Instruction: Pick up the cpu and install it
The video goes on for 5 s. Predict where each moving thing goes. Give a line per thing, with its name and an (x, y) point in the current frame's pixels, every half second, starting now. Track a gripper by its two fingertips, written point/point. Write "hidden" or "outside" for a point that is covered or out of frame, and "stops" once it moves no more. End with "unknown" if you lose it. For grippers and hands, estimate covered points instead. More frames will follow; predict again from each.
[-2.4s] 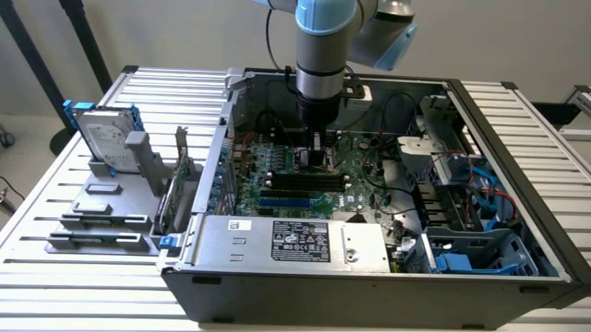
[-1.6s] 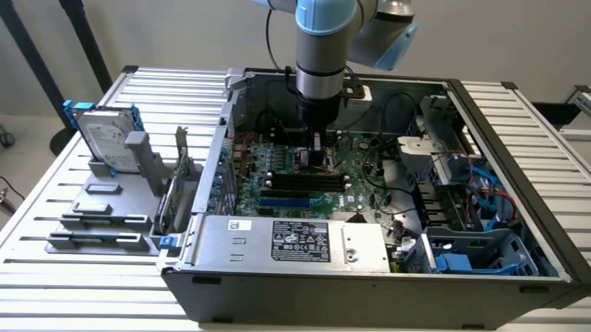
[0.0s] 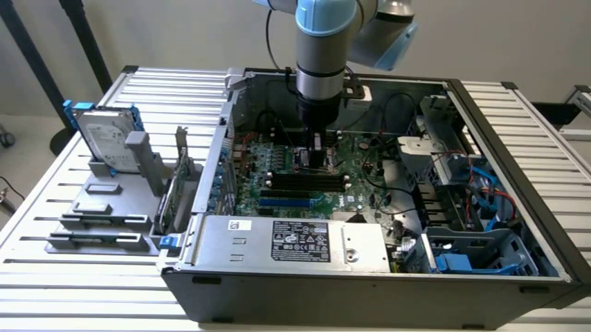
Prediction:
gripper: (314, 170)/(312, 151) (314, 168)/(313, 149) (315, 163)/(313, 144) (314, 159)/(312, 140) (307, 157)/(306, 138) (300, 154)/(299, 136) (295, 148)/(295, 140) stops

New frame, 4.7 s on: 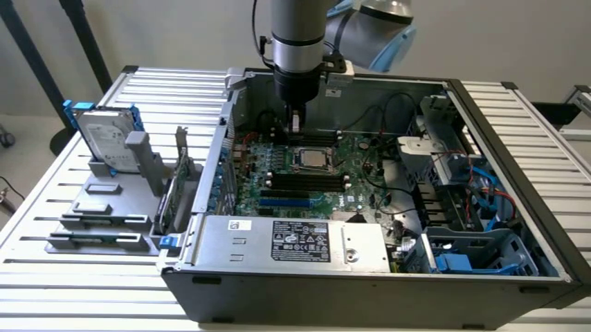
gripper: (295, 144)/(295, 144) (295, 144)/(295, 144) (304, 142)/(304, 142) (316, 140)/(316, 140) (327, 138)/(327, 138) (339, 136)/(339, 135) (351, 133)/(351, 133) (361, 134)/(361, 133) (362, 135)/(362, 135) (361, 139)/(361, 139) (360, 142)/(360, 142)

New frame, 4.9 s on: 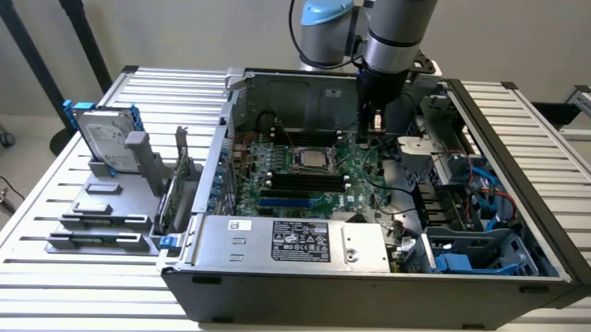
metal CPU socket load plate: (336, 153) (335, 152) (333, 150) (322, 154) (316, 157) stops
gripper: (361, 142)/(361, 142) (356, 143)/(356, 142) (347, 142)/(347, 142) (336, 141)/(336, 140) (329, 141)/(329, 140) (321, 140)/(321, 140) (313, 140)/(313, 140) (306, 141)/(306, 141) (302, 144)/(302, 144) (298, 147)/(298, 147) (298, 151)/(298, 151)

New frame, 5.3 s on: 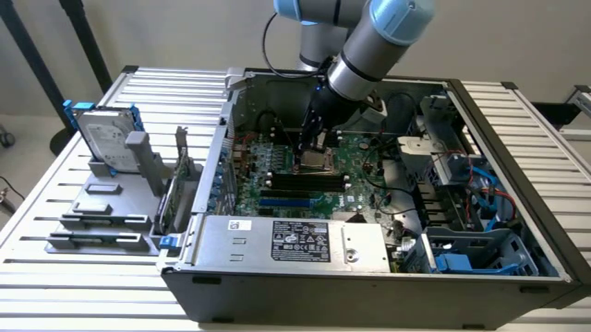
gripper: (297, 153)/(297, 152) (297, 154)/(297, 154) (297, 155)/(297, 154) (296, 155)/(296, 155) (296, 155)/(296, 155) (295, 153)/(295, 153) (290, 151)/(290, 151) (282, 150)/(282, 150) stops

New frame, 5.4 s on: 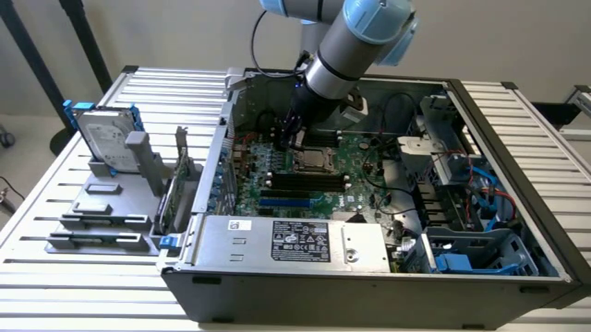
gripper: (281, 149)/(281, 149) (279, 146)/(279, 146) (277, 139)/(277, 138) (277, 136)/(277, 136) (275, 135)/(275, 135) (270, 132)/(270, 132) (269, 129)/(269, 129) (271, 128)/(271, 128) (272, 127)/(272, 127) (274, 124)/(274, 124) (275, 122)/(275, 122)

